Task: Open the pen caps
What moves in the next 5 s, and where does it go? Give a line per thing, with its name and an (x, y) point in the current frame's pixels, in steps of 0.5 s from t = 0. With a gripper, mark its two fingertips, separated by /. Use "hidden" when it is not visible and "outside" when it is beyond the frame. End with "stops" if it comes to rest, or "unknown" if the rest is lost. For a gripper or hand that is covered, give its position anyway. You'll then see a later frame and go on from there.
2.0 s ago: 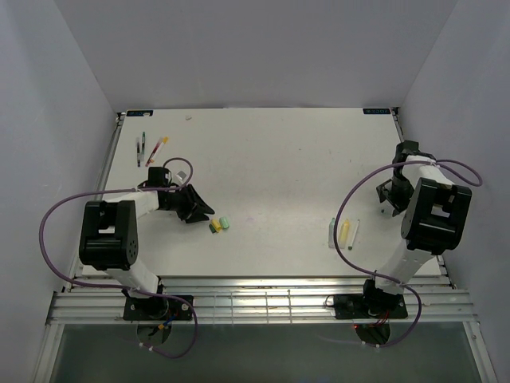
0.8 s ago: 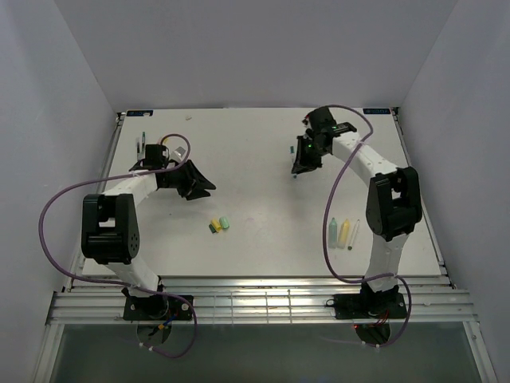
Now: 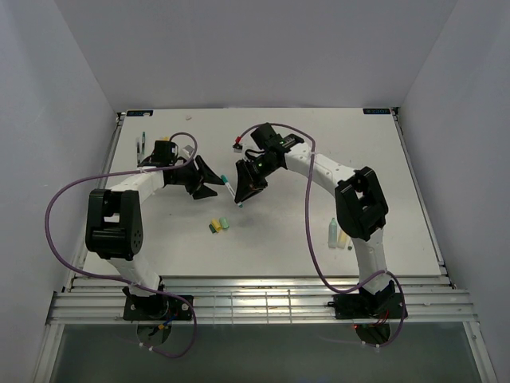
white marker with teal end: (232, 191) (236, 199) (234, 203) (229, 200) (226, 199) (226, 199) (226, 200) (232, 193) (257, 206) (336, 197) (355, 216)
teal marker cap: (224, 179) (229, 186) (227, 190) (222, 189) (218, 188) (218, 188) hidden hidden (209, 185) (209, 222) (207, 232)
robot's left gripper: (218, 193)/(225, 183) (218, 191)/(224, 183) (218, 190)/(224, 181) (222, 188)/(225, 184) (223, 188)/(225, 185) (224, 188)/(225, 186) (224, 189)/(226, 187) (226, 183)/(227, 181) (210, 182)/(211, 180) (209, 222)/(211, 221) (208, 233)/(210, 231)
robot's right gripper: (237, 201)/(238, 201) (239, 208)/(241, 208) (239, 212)/(240, 212) (231, 209)/(232, 209) (229, 207)/(230, 207) (227, 207)/(233, 207) (224, 205)/(224, 205) (234, 197)/(235, 196) (255, 214)/(257, 214) (335, 199)/(337, 200) (353, 224)/(355, 225)

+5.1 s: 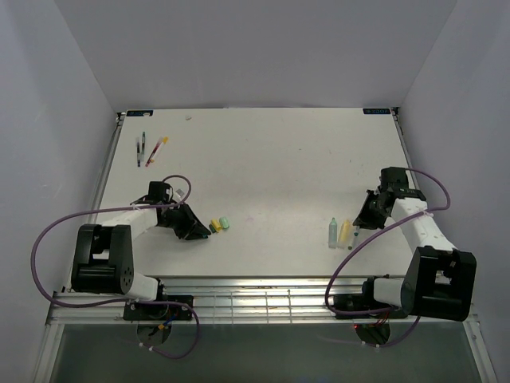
white marker with teal end: (359, 222) (364, 231) (361, 238) stops
robot's left gripper: (208, 235)/(210, 233) (209, 238)/(210, 236) (208, 239)/(214, 233) (202, 233)/(208, 226) (180, 169)/(189, 160) (148, 158)/(159, 152) (121, 145)/(127, 138) (130, 150)/(137, 143) (132, 152)/(139, 146) (133, 152)/(138, 150) (135, 158)/(136, 158)
robot's right gripper: (356, 225)/(358, 226) (363, 233)/(365, 234) (358, 237)/(365, 241) (341, 207)/(355, 214) (299, 218)/(312, 220) (288, 200)/(300, 203) (284, 202)/(295, 206) (287, 200)/(298, 204) (288, 199)/(299, 204) stops

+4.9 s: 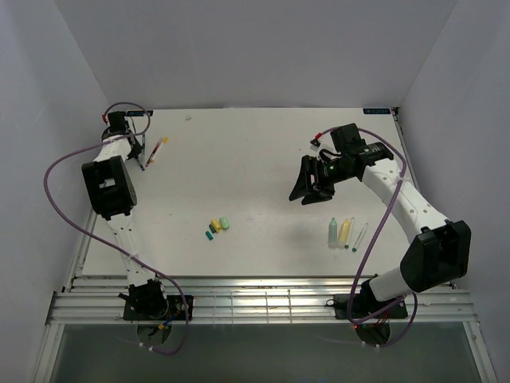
purple pen: (136, 157) (141, 172) (195, 161) (222, 173) (237, 178) (240, 177) (242, 183) (242, 184) (242, 185) (249, 185) (273, 215)
clear cap of purple pen: hidden hidden (190, 146) (220, 156) (237, 160) (238, 158) (241, 165) hidden hidden hidden (212, 168)
robot's left gripper: (136, 157)/(136, 156) (140, 171)/(140, 170) (193, 152)/(194, 152) (234, 176)/(235, 176) (238, 172)/(238, 172) (237, 171)/(244, 167) (240, 164)/(248, 159) (238, 167)/(248, 161) (244, 168)/(248, 166) (241, 164)/(243, 163) (214, 166)/(216, 163)
robot's right gripper: (290, 198)/(301, 202) (292, 199)/(304, 202) (289, 201)/(298, 204) (245, 188)/(252, 193) (231, 189)/(237, 193) (229, 194)/(229, 194) (232, 200)/(232, 201) (231, 200)/(232, 201) (232, 202)/(232, 202) (240, 197)/(241, 197) (271, 225)/(272, 225)

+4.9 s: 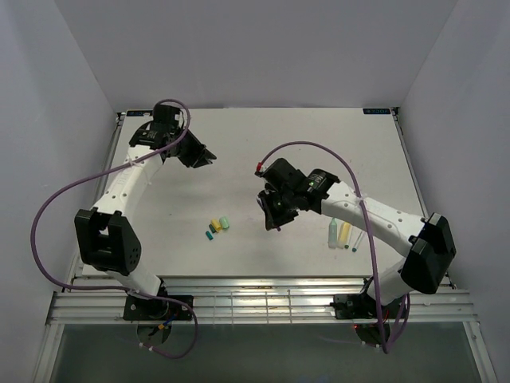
purple pen: (269, 215) (297, 216) (311, 221) (319, 228) (320, 233) stops
clear cap of purple pen: (213, 160) (205, 220) (201, 234) (201, 239) stops
robot's left gripper: (213, 161)/(215, 158) (206, 222)/(208, 220) (200, 241)/(202, 239) (201, 243)/(203, 241) (202, 242)/(207, 239) (199, 245)/(206, 241) (184, 218)/(199, 208) (141, 152)/(157, 142) (135, 131)/(148, 125) (135, 137)/(145, 132) (142, 139)/(147, 137)
robot's right gripper: (269, 226)/(270, 226) (297, 228)/(298, 228) (310, 235)/(312, 235) (317, 241)/(318, 241) (320, 245)/(322, 245) (320, 242)/(326, 242) (306, 205)/(315, 205) (293, 199)/(301, 200) (283, 194)/(291, 196) (285, 183)/(292, 186) (287, 184)/(293, 186)

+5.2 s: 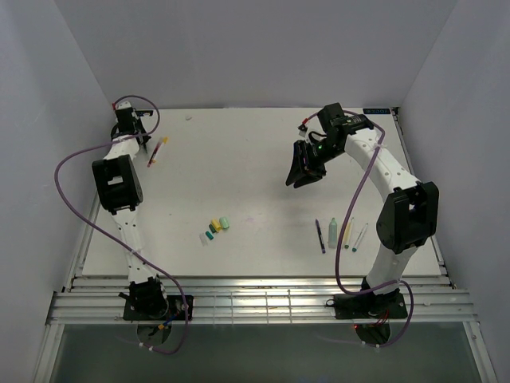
green pen: (144, 146) (137, 150) (161, 145) (215, 172) (238, 199) (241, 208) (241, 210) (241, 208) stops
clear cap of green pen: (147, 156) (142, 159) (164, 155) (209, 183) (225, 206) (227, 210) (226, 210) (226, 207) (225, 206) (224, 205) (226, 200)
robot's left gripper: (142, 140)/(142, 140) (133, 144)/(134, 144) (128, 119)/(128, 119) (241, 184)/(241, 184) (249, 190)/(249, 189) (255, 208)/(255, 207) (254, 212)/(254, 211) (255, 209)/(255, 208) stops
robot's right gripper: (287, 184)/(293, 186) (290, 185)/(297, 187) (293, 190)/(300, 191) (289, 209)/(295, 210) (274, 212)/(281, 209) (255, 199)/(263, 188) (243, 203)/(249, 193) (237, 210)/(241, 202) (232, 211)/(234, 204) (233, 209)/(235, 203) (236, 201)/(236, 200)

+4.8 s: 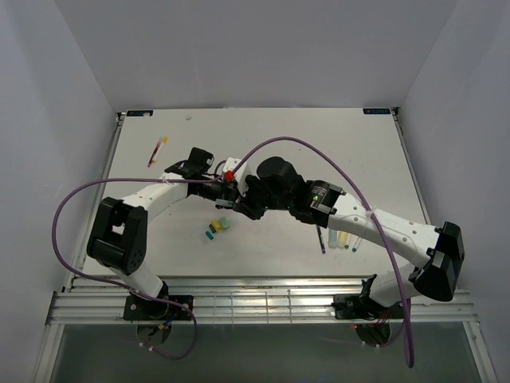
green pen: (241, 207) (245, 204) (270, 198) (282, 196) (276, 190) (272, 185) (270, 183) (270, 182) (283, 195) (298, 211) (310, 223)
clear cap of green pen: (225, 203) (227, 196) (255, 185) (269, 182) (264, 176) (260, 172) (259, 171) (260, 169) (240, 191) (213, 218) (192, 239)
robot's left gripper: (255, 207)/(255, 206) (254, 207)/(260, 192) (248, 191)/(251, 182) (251, 150)/(255, 146) (253, 169)/(259, 161) (259, 176)/(265, 168) (264, 171)/(266, 167) (266, 168)/(267, 166) (223, 136)/(225, 135) (204, 218)/(205, 217) (190, 241)/(192, 240)
robot's right gripper: (234, 207)/(237, 202) (238, 202)/(239, 201) (260, 191)/(260, 190) (274, 198)/(275, 197) (268, 188)/(269, 188) (264, 183)/(265, 182) (261, 181)/(262, 181) (264, 180)/(265, 180) (284, 219)/(285, 219) (307, 224)/(308, 224) (307, 222)/(308, 222)

